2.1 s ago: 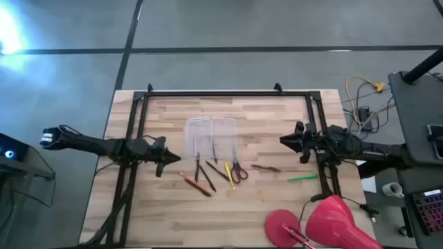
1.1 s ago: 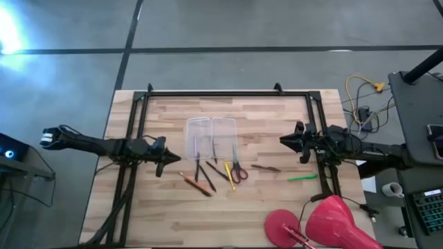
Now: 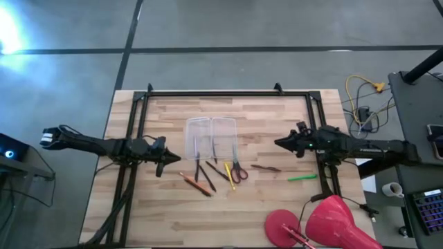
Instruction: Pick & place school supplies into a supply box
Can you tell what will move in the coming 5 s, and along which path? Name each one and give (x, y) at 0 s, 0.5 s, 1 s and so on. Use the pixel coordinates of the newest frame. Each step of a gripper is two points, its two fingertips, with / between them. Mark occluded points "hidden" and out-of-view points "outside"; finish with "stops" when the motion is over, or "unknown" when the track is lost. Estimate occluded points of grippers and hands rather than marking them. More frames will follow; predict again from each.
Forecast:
robot's left gripper: (180, 160)/(180, 160) (180, 160)/(180, 160) (180, 160)/(180, 160) (182, 144)/(182, 144) (175, 127)/(175, 127) (183, 132)/(183, 132) (198, 153)/(198, 153) (206, 165)/(206, 165) (203, 167)/(203, 167) (204, 157)/(204, 157) (202, 153)/(202, 153)
robot's right gripper: (274, 143)/(274, 142) (266, 133)/(267, 133) (271, 148)/(275, 145) (261, 144)/(263, 139) (249, 134)/(251, 131) (241, 141)/(243, 137) (232, 120)/(234, 118) (221, 113)/(222, 113) (217, 111)/(218, 111) (222, 119)/(224, 119) (217, 118)/(218, 118)

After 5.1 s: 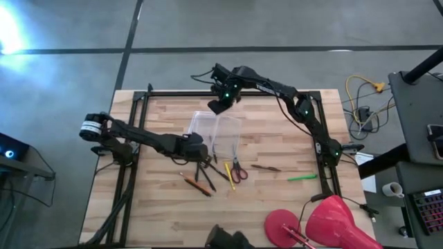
clear plastic supply box: (214, 135) (214, 135) (214, 135) (218, 127) (219, 127) (213, 126) (206, 126) (203, 131) (201, 138) stops
purple pen: (196, 147) (196, 147) (196, 147) (197, 146) (197, 147) (196, 156) (195, 165) (192, 169) (188, 170) stops
robot's left gripper: (201, 154)/(201, 154) (208, 163)/(208, 163) (205, 155)/(205, 155) (205, 141)/(205, 141) (206, 137)/(206, 137) (204, 137)/(204, 137) (192, 136)/(192, 136) (176, 133)/(176, 133) (169, 133)/(169, 133) (179, 148)/(179, 148) (200, 149)/(200, 149)
robot's right gripper: (217, 112)/(218, 111) (223, 87)/(224, 87) (223, 90)/(224, 91) (223, 101)/(224, 101) (222, 108)/(223, 109) (206, 102)/(207, 103) (205, 128)/(206, 128) (197, 129)/(198, 129) (218, 119)/(220, 118) (225, 112)/(226, 111) (224, 112)/(226, 111)

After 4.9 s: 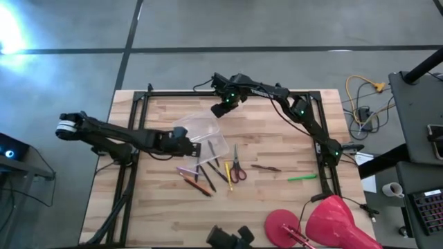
clear plastic supply box: (201, 139) (201, 139) (195, 142) (190, 143) (189, 142) (194, 134) (198, 129) stops
robot's left gripper: (197, 148)/(197, 148) (193, 163)/(193, 163) (162, 153)/(162, 153) (173, 161)/(173, 161) (168, 165)/(168, 165) (171, 147)/(171, 147) (171, 142)/(171, 142) (177, 152)/(177, 152) (176, 160)/(176, 160) (169, 161)/(169, 161) (166, 167)/(166, 167)
robot's right gripper: (224, 112)/(226, 111) (226, 113)/(228, 112) (225, 115)/(227, 114) (205, 122)/(206, 121) (208, 128)/(209, 127) (214, 136)/(215, 136) (216, 117)/(217, 116) (221, 126)/(221, 124) (235, 130)/(236, 129) (239, 156)/(241, 154) (241, 177)/(243, 176)

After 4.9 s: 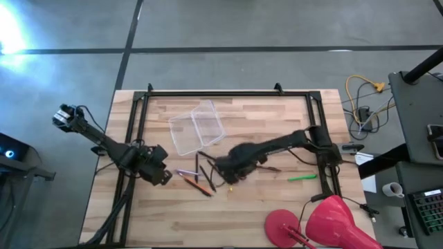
red-handled scissors: (237, 166) (237, 166) (237, 166) (237, 166) (236, 166) (237, 163) (235, 154) (225, 141) (215, 127) stops
robot's right gripper: (244, 173)/(246, 172) (237, 176)/(244, 173) (234, 176)/(240, 174) (237, 175)/(244, 173) (240, 179)/(244, 177) (241, 176)/(242, 176) (227, 161)/(229, 160) (205, 135)/(206, 135) (210, 135)/(212, 134) (211, 133)/(219, 130) (248, 157)/(253, 148)

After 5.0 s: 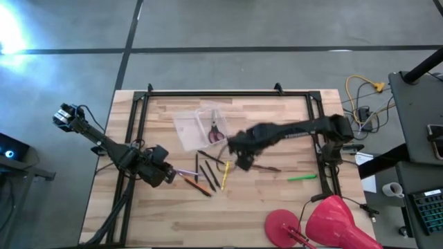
brown pen: (266, 168) (266, 168) (264, 166) (255, 169) (237, 154) (213, 129) (207, 130) stops
robot's left gripper: (172, 167)/(173, 167) (176, 177)/(177, 178) (176, 177)/(177, 178) (176, 177)/(177, 178) (177, 175)/(178, 177) (180, 177)/(181, 178) (185, 179)/(186, 180) (188, 181)/(188, 182) (190, 176)/(190, 181) (194, 171)/(194, 179) (196, 172)/(196, 178)
robot's right gripper: (248, 157)/(253, 148) (264, 173)/(268, 165) (264, 170)/(268, 163) (264, 168)/(265, 167) (213, 146)/(214, 146) (212, 123)/(215, 122) (210, 136)/(215, 128) (235, 166)/(239, 157) (248, 178)/(255, 170) (268, 182)/(278, 178) (275, 169)/(285, 165)

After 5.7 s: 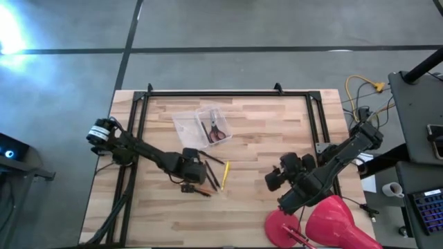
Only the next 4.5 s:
purple pen: (189, 174) (198, 169) (208, 134) (211, 123) (212, 119) stops
green pen: (302, 178) (302, 178) (302, 178) (302, 178) (302, 178) (302, 177) (294, 175) (265, 165) (227, 136) (206, 129)
robot's left gripper: (197, 171)/(197, 172) (211, 174)/(210, 175) (217, 133)/(216, 134) (219, 125)/(218, 126) (218, 116)/(216, 123) (220, 133)/(222, 140) (216, 144)/(218, 151) (178, 142)/(184, 148) (181, 154)/(185, 159) (184, 174)/(185, 180)
robot's right gripper: (274, 166)/(283, 161) (284, 150)/(292, 147) (280, 152)/(287, 148) (279, 150)/(287, 147) (287, 174)/(291, 164) (296, 186)/(296, 176) (297, 183)/(297, 180) (253, 158)/(253, 158) (214, 120)/(215, 120) (215, 122)/(219, 117)

